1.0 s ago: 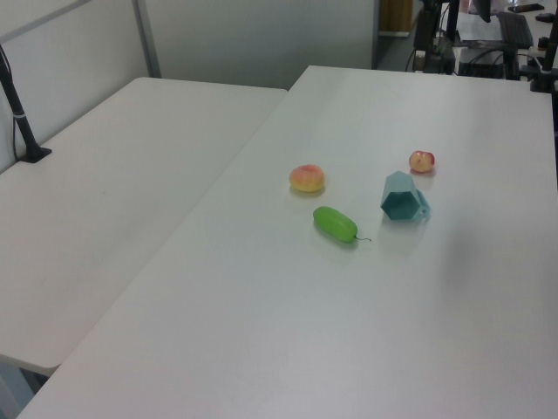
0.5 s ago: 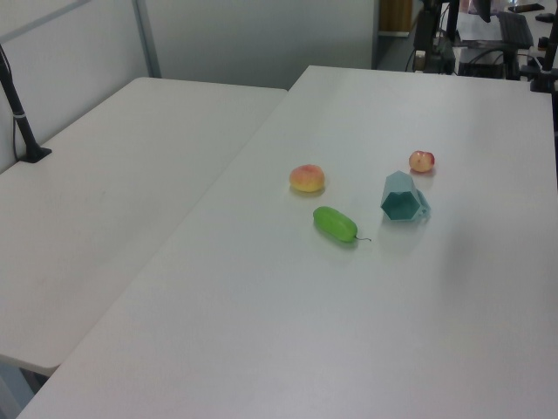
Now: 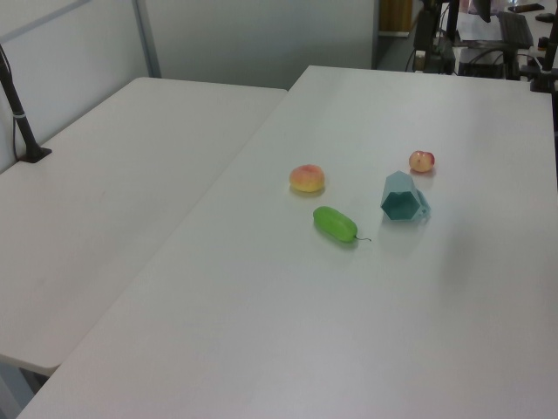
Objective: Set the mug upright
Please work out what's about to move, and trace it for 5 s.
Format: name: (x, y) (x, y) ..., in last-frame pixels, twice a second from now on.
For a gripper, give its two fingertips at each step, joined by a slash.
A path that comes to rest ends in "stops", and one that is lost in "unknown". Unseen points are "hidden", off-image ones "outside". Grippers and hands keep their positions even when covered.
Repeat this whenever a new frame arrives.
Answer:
teal hexagonal mug: (403, 197) (403, 197) (403, 197) (403, 197) (403, 197) (403, 197) (403, 197) (403, 197) (402, 192) (396, 184) (390, 164)
gripper: (431, 61)/(425, 72) (431, 61)/(425, 72) (431, 62)/(426, 79) (428, 85)/(418, 112) (422, 132)/(413, 167) (413, 161)/(405, 198) (411, 169)/(405, 206) (413, 178)/(410, 200) (410, 179)/(409, 188) (409, 177)/(408, 181) (399, 152)/(398, 155)

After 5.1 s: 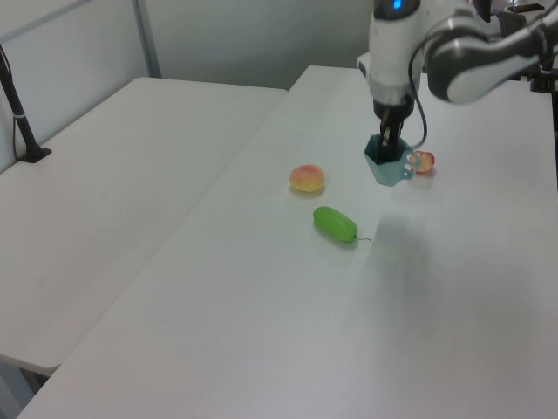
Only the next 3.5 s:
teal hexagonal mug: (390, 161) (392, 149) (385, 148) (387, 176) (390, 183) stops
gripper: (400, 151)/(399, 153) (401, 145)/(401, 146) (391, 147)/(391, 149) (393, 173)/(393, 175) (394, 173)/(393, 180) (392, 157)/(391, 174) (401, 113)/(396, 126) (443, 56)/(428, 63)

